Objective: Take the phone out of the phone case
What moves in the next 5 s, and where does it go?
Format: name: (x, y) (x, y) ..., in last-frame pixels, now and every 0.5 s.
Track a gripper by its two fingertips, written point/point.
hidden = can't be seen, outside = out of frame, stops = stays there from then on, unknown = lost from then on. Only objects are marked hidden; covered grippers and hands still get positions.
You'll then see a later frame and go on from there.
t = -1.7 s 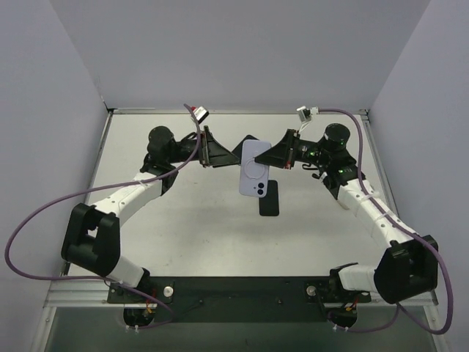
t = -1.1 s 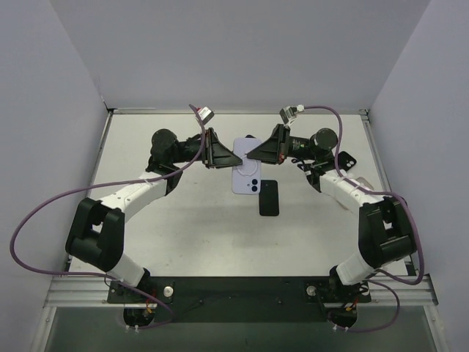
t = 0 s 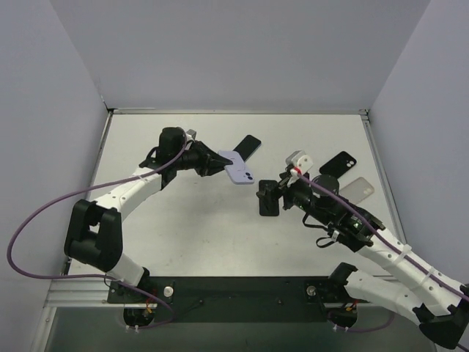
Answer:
blue phone: (237, 167) (231, 170) (225, 172) (221, 173) (231, 171) (247, 178) (249, 171) (246, 158) (244, 160) (241, 160) (239, 161)
lavender phone case: (237, 167) (231, 170) (225, 172) (221, 173) (231, 171) (247, 178) (249, 171) (246, 158) (244, 160) (241, 160) (239, 161)
robot's left gripper: (231, 164)/(231, 162) (225, 171)/(226, 169) (223, 172)/(224, 170) (222, 173)/(223, 170) (221, 171)/(226, 164) (218, 161)/(226, 143) (219, 183)/(224, 164) (235, 174)/(236, 156) (238, 164)/(238, 151) (239, 156)/(239, 155) (238, 158)/(238, 156)
robot's right gripper: (257, 192)/(279, 175) (228, 201)/(243, 178) (226, 180)/(229, 174) (227, 179)/(229, 176) (229, 175)/(233, 172) (252, 174)/(255, 174) (264, 158)/(265, 160) (258, 157)/(258, 159) (253, 159)/(253, 161) (250, 159)/(250, 162) (273, 162)/(281, 172)

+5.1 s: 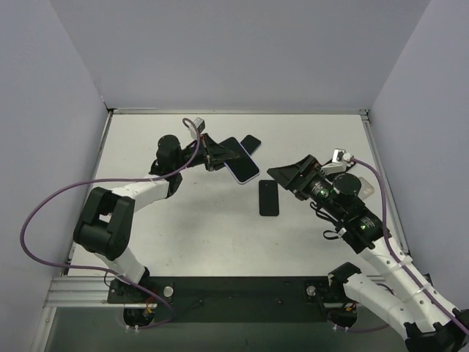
blue phone: (240, 161) (240, 164) (241, 165) (238, 162) (237, 160) (234, 150) (224, 130) (220, 125) (214, 121) stops
lavender phone case: (240, 161) (240, 164) (241, 165) (238, 162) (237, 160) (234, 150) (224, 130) (220, 125) (214, 121) stops
robot's left gripper: (238, 157)/(238, 155) (240, 159)/(240, 158) (241, 160)/(241, 159) (240, 158)/(240, 157) (239, 156)/(239, 155) (236, 146)/(236, 145) (226, 125)/(225, 123) (221, 120)/(220, 118) (216, 114)/(214, 113) stops
robot's right gripper: (270, 169)/(280, 178) (260, 181)/(268, 187) (259, 177)/(259, 179) (256, 174)/(256, 175) (256, 172)/(256, 174) (255, 159)/(253, 161) (247, 131)/(244, 134) (245, 127)/(241, 130) (241, 123)/(236, 126) stops

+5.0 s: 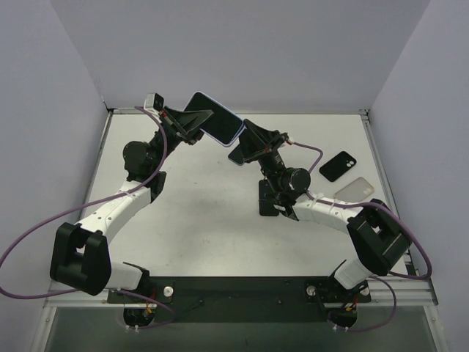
blue phone: (213, 119) (216, 121) (210, 114) (212, 115) (212, 115) (210, 114) (231, 144) (246, 171) (267, 180) hidden hidden
lavender phone case: (213, 119) (216, 121) (210, 114) (212, 115) (212, 115) (210, 114) (232, 145) (246, 171) (268, 180) hidden hidden
robot's left gripper: (214, 112)/(213, 110) (219, 116)/(217, 114) (212, 106)/(209, 104) (214, 107)/(212, 105) (216, 109)/(214, 107) (217, 106)/(215, 104) (238, 138)/(237, 136) (251, 180)/(250, 168) (230, 187)/(236, 176) (218, 199)/(227, 187) (216, 202)/(225, 190)
robot's right gripper: (239, 122)/(234, 125) (242, 128)/(237, 131) (234, 120)/(232, 124) (235, 123)/(235, 126) (232, 125)/(233, 129) (219, 132)/(220, 134) (231, 163)/(232, 165) (252, 187)/(254, 189) (264, 197)/(268, 198) (245, 210)/(249, 210) (240, 219)/(243, 218)

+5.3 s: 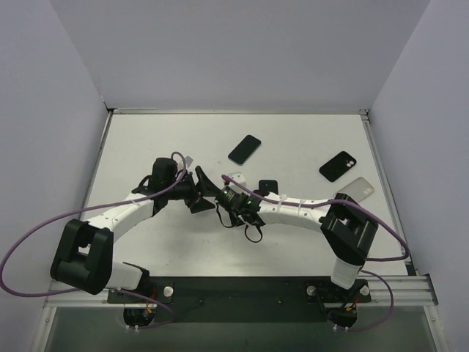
blue phone: hidden hidden hidden (232, 208) (230, 206) (230, 206) (231, 207) (233, 209) (234, 212) (229, 220) (230, 220)
lavender phone case: hidden hidden hidden (234, 208) (232, 206) (232, 206) (232, 207) (235, 209) (237, 212) (235, 219) (243, 217)
robot's left gripper: (214, 205)/(224, 194) (211, 204)/(222, 193) (212, 189)/(223, 178) (215, 189)/(226, 181) (216, 188)/(226, 181) (216, 188)/(226, 181) (215, 189)/(225, 182) (215, 190)/(225, 185) (219, 196)/(229, 190) (221, 204)/(231, 198) (221, 212)/(231, 206)

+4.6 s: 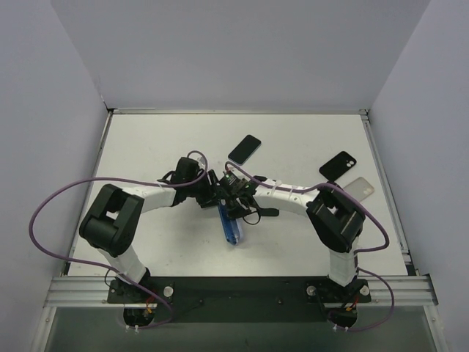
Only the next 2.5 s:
lavender phone case: (234, 221) (246, 215) (270, 190) (304, 194) (322, 200) (324, 201)
robot's left gripper: (221, 204)/(230, 198) (221, 216)/(230, 210) (218, 212)/(227, 207) (204, 204)/(212, 198) (194, 195)/(207, 188) (180, 189)/(195, 187)
robot's right gripper: (231, 217)/(234, 216) (242, 207)/(245, 207) (264, 181)/(267, 182) (309, 179)/(313, 181) (321, 175)/(345, 191) (335, 186)/(360, 205)

